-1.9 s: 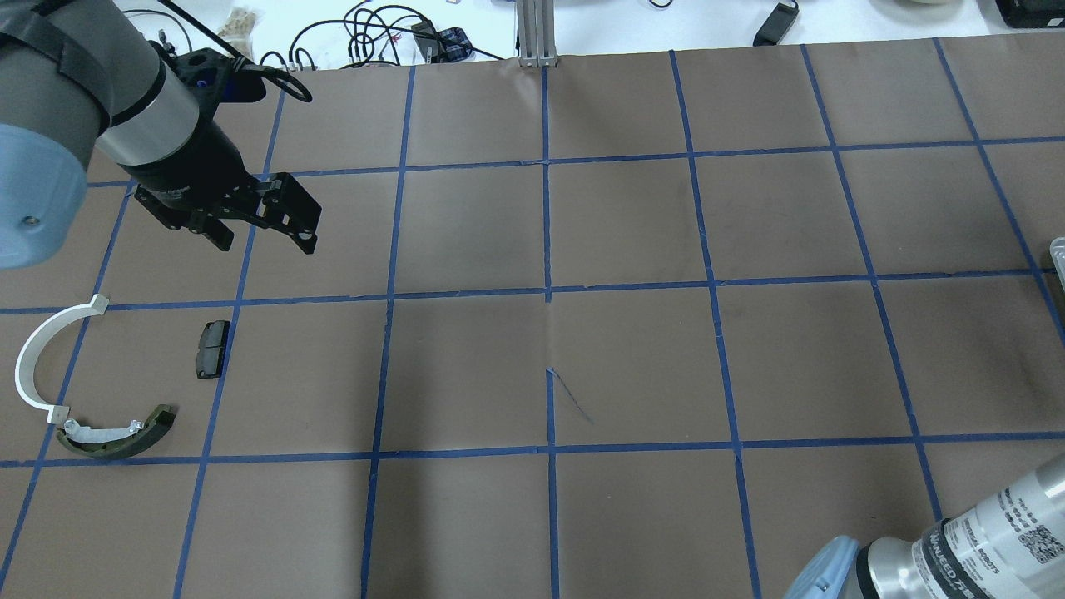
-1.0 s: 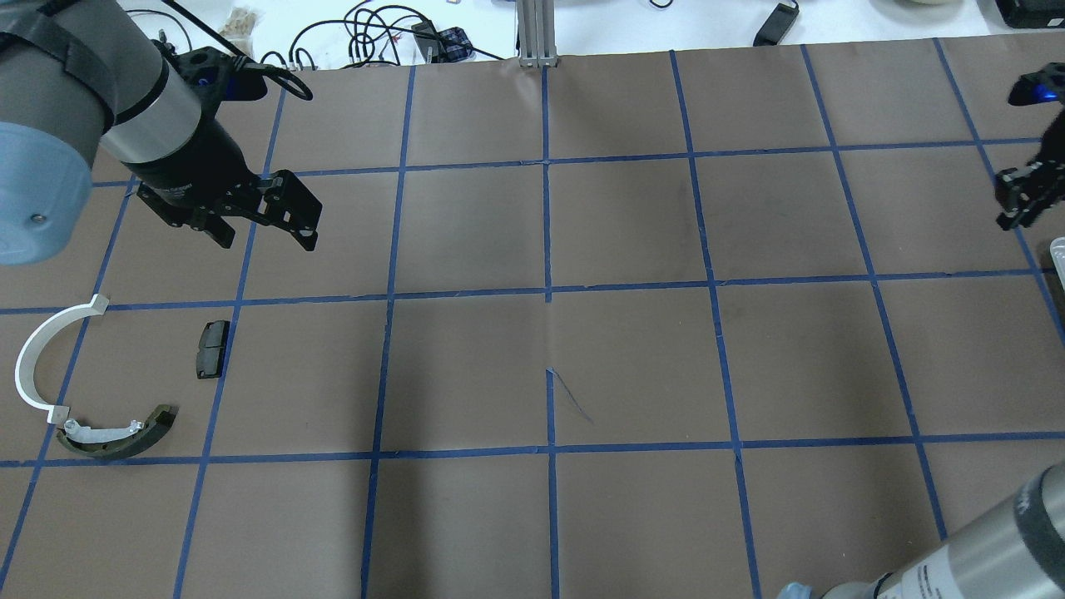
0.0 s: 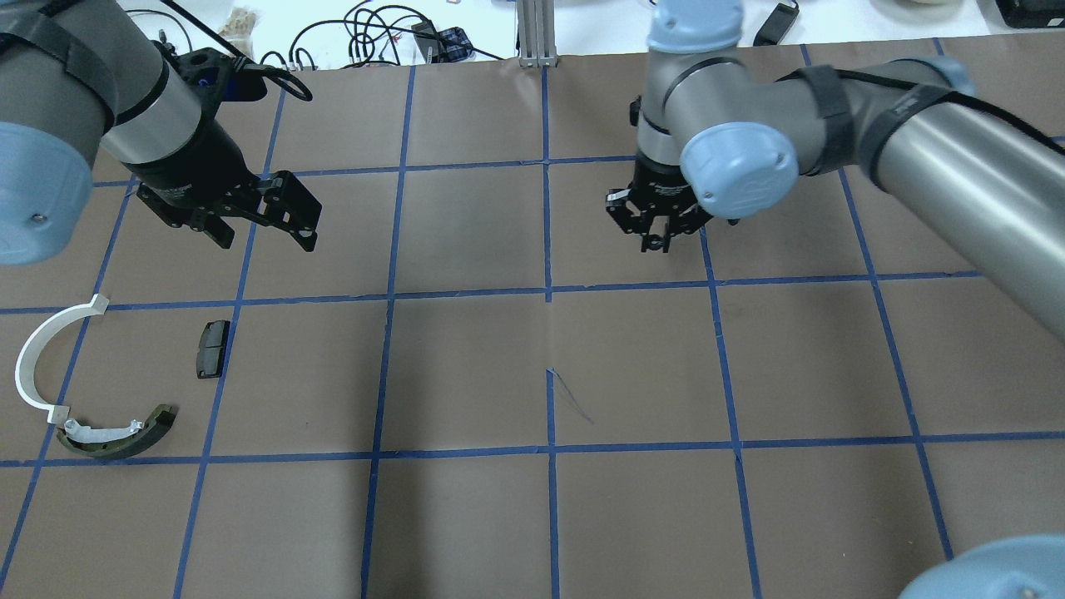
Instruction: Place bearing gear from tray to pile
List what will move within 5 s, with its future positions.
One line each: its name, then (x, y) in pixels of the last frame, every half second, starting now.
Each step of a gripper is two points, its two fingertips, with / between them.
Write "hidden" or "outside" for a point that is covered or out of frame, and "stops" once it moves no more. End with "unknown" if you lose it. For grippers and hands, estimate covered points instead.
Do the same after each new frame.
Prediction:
small black bearing gear: (654, 245) (543, 292) (508, 321) (501, 329) (501, 329) (501, 329) (501, 329) (501, 329) (501, 329) (485, 317) (415, 279)
robot's left gripper: (236, 243)/(312, 245) (236, 244)/(312, 246) (239, 245)/(314, 247) (253, 256)/(325, 257) (321, 272)/(387, 275) (416, 293)/(477, 302) (458, 307)/(513, 317) (472, 318)/(519, 328) (481, 326)/(511, 332) (487, 322)/(501, 325) (409, 271)/(424, 272)
robot's right gripper: (651, 246)/(668, 246) (536, 292)/(552, 292) (504, 314)/(521, 313) (512, 263)/(572, 262) (693, 203)/(750, 190) (905, 210)/(956, 179) (1035, 245)/outside outside outside outside outside

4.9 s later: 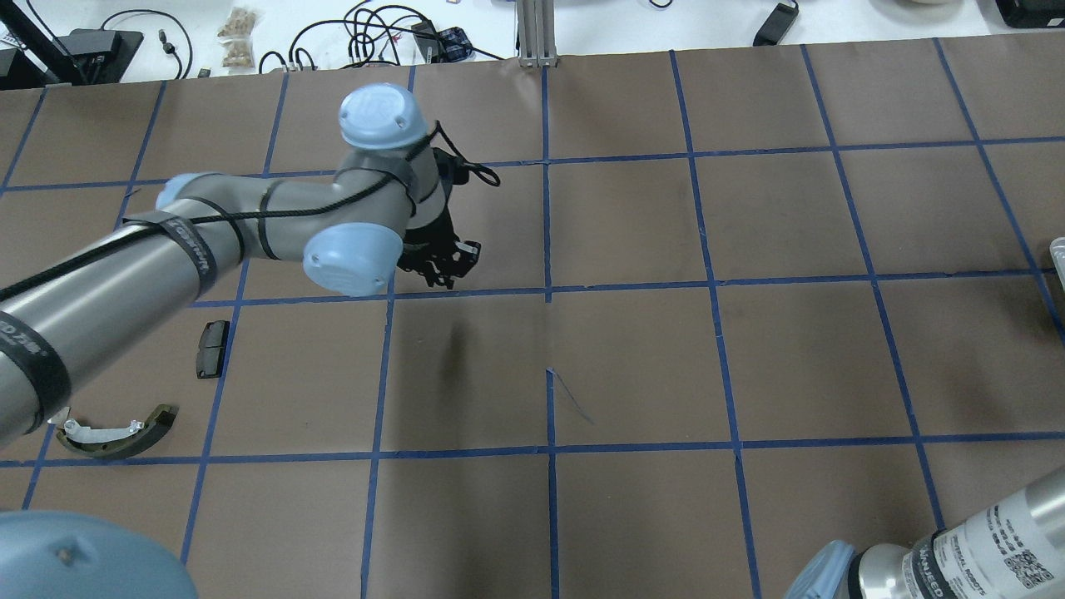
small black bearing gear: (443, 281) (267, 266) (210, 298) (165, 335) (144, 357) (150, 359) (150, 359) (150, 359) (150, 359) (150, 359) hidden
small black bearing gear: hidden hidden hidden hidden (841, 243) (666, 260) (563, 303) (520, 332) (518, 338) stops
robot's left gripper: (432, 282)/(447, 284) (266, 262)/(281, 260) (160, 327)/(174, 325) (140, 358)/(155, 355) (118, 353)/(163, 344) (108, 341)/(165, 332) (124, 311)/(182, 306) (174, 288)/(233, 287) (236, 284)/(295, 285) (347, 286)/(407, 287) (446, 315)/(506, 317)
robot's right gripper: outside outside outside (1022, 241)/(1027, 227) (839, 241)/(850, 230) (668, 256)/(683, 251) (539, 310)/(556, 308) (510, 332)/(534, 329) (533, 252)/(597, 250) (653, 175)/(732, 174) (751, 145)/(841, 143)

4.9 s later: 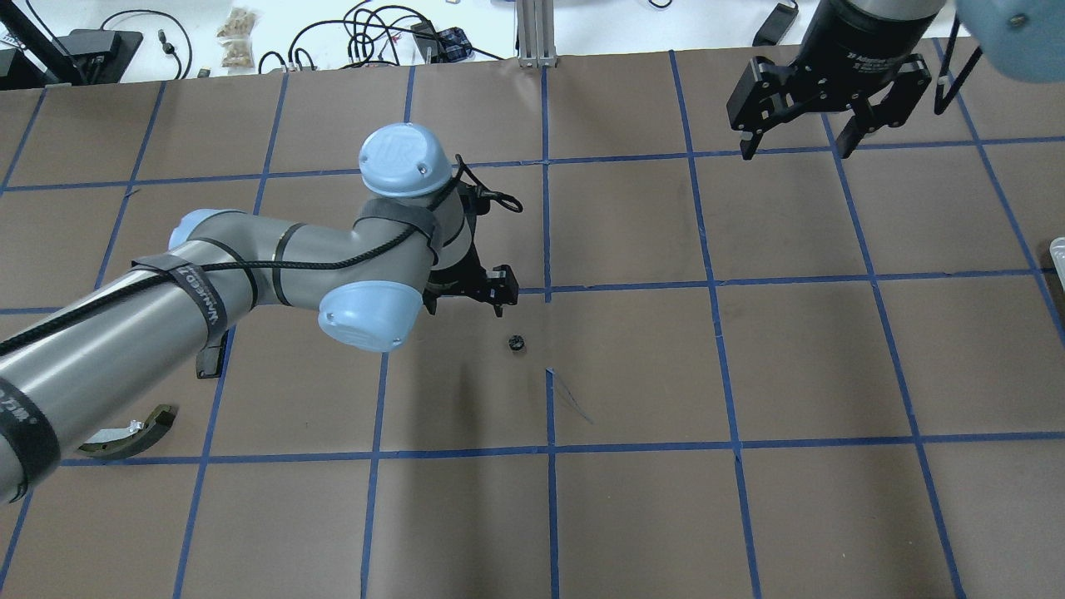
small black bearing gear: (516, 344) (516, 344) (516, 344) (516, 344) (470, 328) (368, 290) (252, 291) (142, 324) (118, 348) (119, 357) (130, 363)
robot's left gripper: (435, 308)/(495, 311) (485, 338)/(544, 343) (496, 342)/(546, 347) (504, 348)/(537, 352) (502, 339)/(518, 340) (395, 282)/(411, 281) (232, 288)/(247, 286) (138, 329)/(152, 327) (115, 351)/(130, 348) (112, 360)/(129, 357) (93, 361)/(134, 353)

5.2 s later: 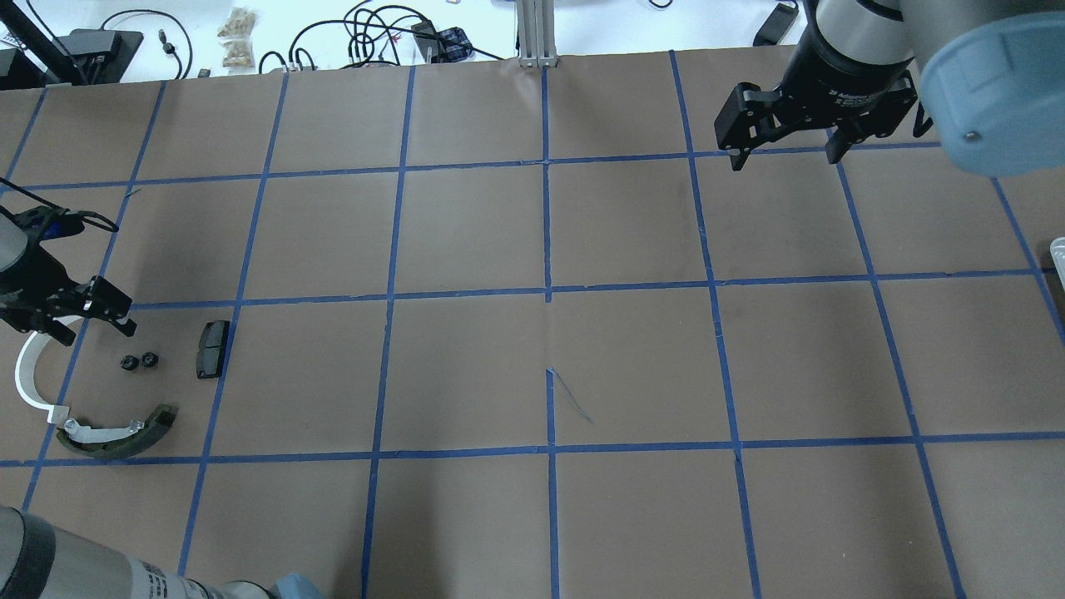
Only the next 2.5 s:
robot's left gripper: (77, 342)/(133, 333) (122, 261)/(184, 258) (225, 227)/(291, 229) (259, 244)/(331, 254) (249, 266)/(328, 276) (244, 288)/(326, 296)

